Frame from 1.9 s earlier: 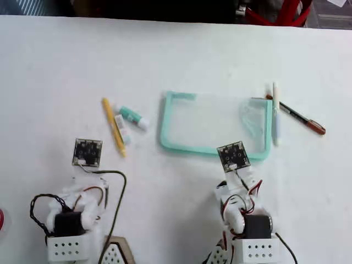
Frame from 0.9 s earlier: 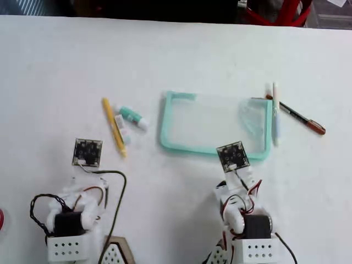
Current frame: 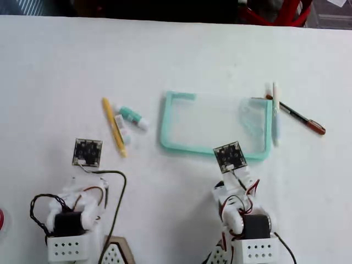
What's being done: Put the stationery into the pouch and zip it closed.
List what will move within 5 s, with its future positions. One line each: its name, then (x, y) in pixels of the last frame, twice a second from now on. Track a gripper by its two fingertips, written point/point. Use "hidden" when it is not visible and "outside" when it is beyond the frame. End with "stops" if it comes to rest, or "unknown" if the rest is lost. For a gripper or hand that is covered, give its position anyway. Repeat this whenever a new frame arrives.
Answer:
left gripper: (90, 177)/(94, 178) (102, 155)/(107, 157) (146, 144)/(150, 146) (146, 144)/(149, 146) (107, 119)/(110, 121) (99, 104)/(103, 105) (125, 116)/(129, 117) (129, 123)/(133, 125) (124, 123)/(128, 125) (96, 117)/(100, 118) (81, 112)/(86, 114)
right gripper: (227, 175)/(232, 173) (227, 160)/(233, 157) (244, 146)/(251, 145) (238, 144)/(245, 141) (235, 134)/(241, 132) (231, 126)/(237, 125) (228, 128)/(234, 127) (232, 128)/(237, 126) (240, 122)/(246, 121) (241, 119)/(248, 117) (256, 114)/(265, 113)

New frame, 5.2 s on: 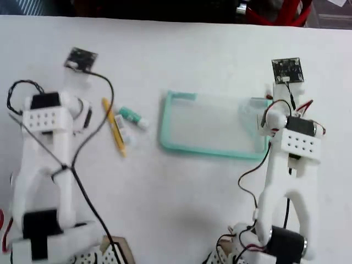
clear zip pouch with teal trim: (217, 125) (217, 125) (216, 125) (213, 126) (207, 126) (207, 126) (207, 126) (207, 125) (207, 124) (208, 122) (211, 124)
left gripper: (84, 112)/(88, 114) (85, 118)/(89, 120) (88, 116)/(93, 118) (97, 117)/(102, 119) (109, 115)/(116, 119) (104, 117)/(117, 124) (79, 124)/(97, 132) (87, 128)/(105, 136) (94, 130)/(113, 139) (103, 130)/(120, 140) (114, 132)/(131, 144)
right gripper: (267, 112)/(277, 112) (260, 110)/(273, 108) (254, 108)/(270, 107) (252, 109)/(267, 108) (256, 103)/(271, 103) (258, 104)/(273, 103) (244, 110)/(260, 108) (246, 112)/(259, 110) (246, 113)/(255, 111) (251, 108)/(257, 107) (261, 99)/(268, 98)

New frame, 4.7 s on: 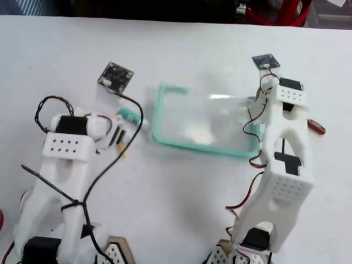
clear zip pouch with teal trim: (209, 122) (212, 126) (212, 126) (212, 126) (212, 126) (212, 126) (212, 126) (211, 125) (204, 125) (200, 125) (200, 125)
white and pale blue pen: hidden hidden (276, 114) hidden (276, 114) (276, 114) (276, 114) hidden (273, 114) (271, 114) (268, 114)
left gripper: (107, 130)/(124, 140) (119, 134)/(135, 146) (135, 120)/(151, 132) (151, 109)/(165, 123) (159, 112)/(171, 127) (160, 112)/(172, 127) (161, 109)/(174, 123) (160, 107)/(173, 122) stops
right gripper: (254, 106)/(259, 104) (267, 95)/(274, 94) (271, 102)/(283, 102) (255, 103)/(269, 101) (246, 110)/(260, 108) (245, 113)/(254, 112) (264, 105)/(272, 104) (265, 107)/(276, 107) (256, 110)/(266, 109) (247, 104)/(257, 102) (245, 99)/(256, 102)

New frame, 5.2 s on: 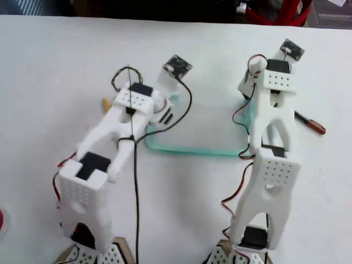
clear zip pouch with teal trim: (200, 125) (201, 125) (203, 123) (207, 118) (208, 125) (208, 127) (208, 127) (206, 127) (212, 118) (238, 109) (228, 117)
left gripper: (159, 108)/(172, 122) (159, 108)/(172, 122) (159, 107)/(172, 121) (159, 106)/(172, 120) (160, 109)/(172, 123) (157, 107)/(170, 121) (156, 106)/(169, 120) (156, 106)/(169, 120) (163, 113)/(174, 129) (161, 96)/(181, 114) (147, 101)/(173, 120)
right gripper: (246, 99)/(258, 105) (250, 100)/(257, 105) (256, 96)/(261, 99) (269, 82)/(273, 85) (267, 82)/(276, 88) (266, 92)/(276, 101) (261, 101)/(269, 109) (257, 103)/(261, 107) (270, 77)/(274, 80) (308, 23)/(314, 25) (279, 20)/(286, 21)

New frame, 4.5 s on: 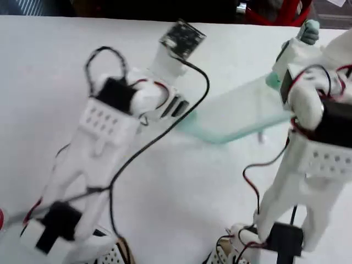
clear zip pouch with teal trim: (238, 109) (228, 117) (218, 125) (213, 126) (215, 119) (211, 117) (204, 114) (192, 111) (185, 113) (182, 113) (173, 115)
left gripper: (161, 96)/(181, 114) (147, 101)/(173, 120) (134, 106)/(165, 127) (128, 117)/(163, 139) (136, 133)/(174, 155) (157, 131)/(189, 152) (169, 127)/(189, 141) (166, 115)/(173, 119) (166, 109)/(179, 115) (165, 117)/(181, 123) (160, 112)/(169, 116)
right gripper: (308, 23)/(314, 25) (279, 20)/(286, 21) (251, 17)/(257, 17) (232, 18)/(238, 18) (227, 24)/(234, 24) (225, 26)/(231, 26) (228, 27)/(234, 27) (233, 33)/(239, 33) (226, 44)/(232, 43) (213, 44)/(219, 43) (189, 49)/(195, 47)

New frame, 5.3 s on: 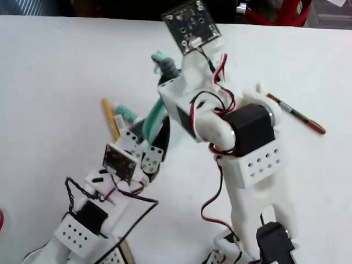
clear zip pouch with teal trim: (169, 117) (165, 116) (169, 114) (173, 113) (173, 113) (171, 112) (170, 110) (169, 109) (172, 109) (171, 109) (168, 107)
right gripper: (157, 58)/(163, 55) (135, 78)/(140, 74) (153, 90)/(158, 86) (164, 90)/(169, 87) (163, 87)/(168, 83) (158, 94)/(163, 91) (156, 86)/(161, 83) (157, 84)/(163, 80) (161, 85)/(166, 82) (162, 86)/(168, 83) (162, 82)/(168, 79)

